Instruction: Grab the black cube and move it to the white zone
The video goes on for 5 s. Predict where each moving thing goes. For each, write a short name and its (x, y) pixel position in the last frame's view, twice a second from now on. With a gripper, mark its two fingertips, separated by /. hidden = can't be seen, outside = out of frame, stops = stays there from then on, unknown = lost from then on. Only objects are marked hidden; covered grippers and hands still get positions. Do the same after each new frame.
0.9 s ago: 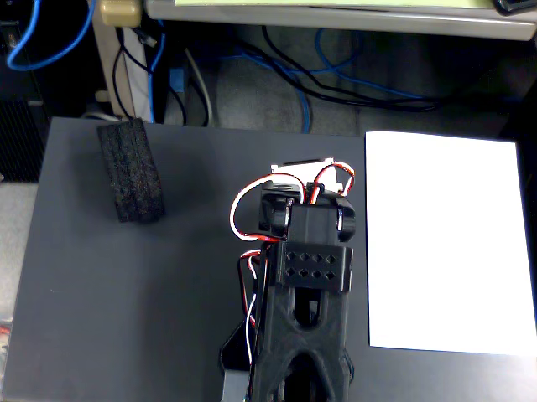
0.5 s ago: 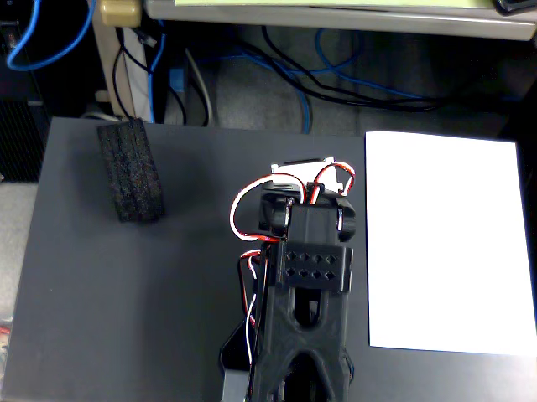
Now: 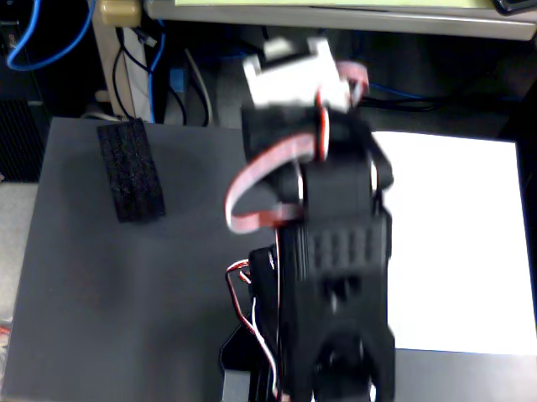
black foam block: (131, 171) (131, 171) (138, 168) (146, 165) (146, 130) (304, 87) (464, 131) (467, 175) (485, 175) (479, 173) (474, 173)
white robot gripper: (272, 44)/(287, 42) (143, 137)/(183, 126) (133, 157)/(179, 139) (124, 178)/(176, 152) (119, 148)/(173, 124) (282, 81)/(319, 99) (437, 107)/(453, 163) (452, 148)/(459, 201) (470, 152)/(478, 193) (464, 152)/(478, 196) (457, 154)/(476, 200)

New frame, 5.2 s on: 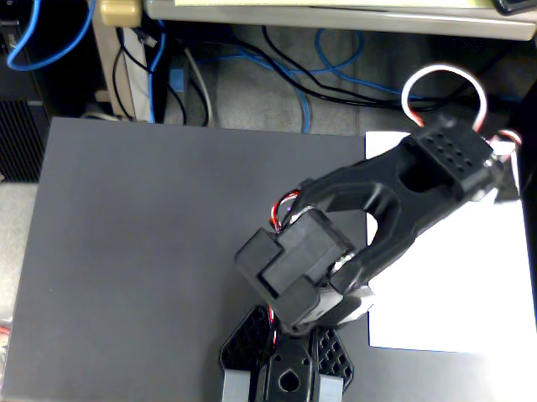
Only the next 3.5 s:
black foam block: (472, 174) (456, 196) (455, 199) stops
white robot gripper: (455, 155)/(475, 201) (444, 168)/(472, 219) (453, 79)/(479, 131) (385, 17)/(402, 39) (327, 54)/(335, 56) (316, 115)/(322, 116) (309, 156)/(317, 157) (302, 198)/(311, 198)

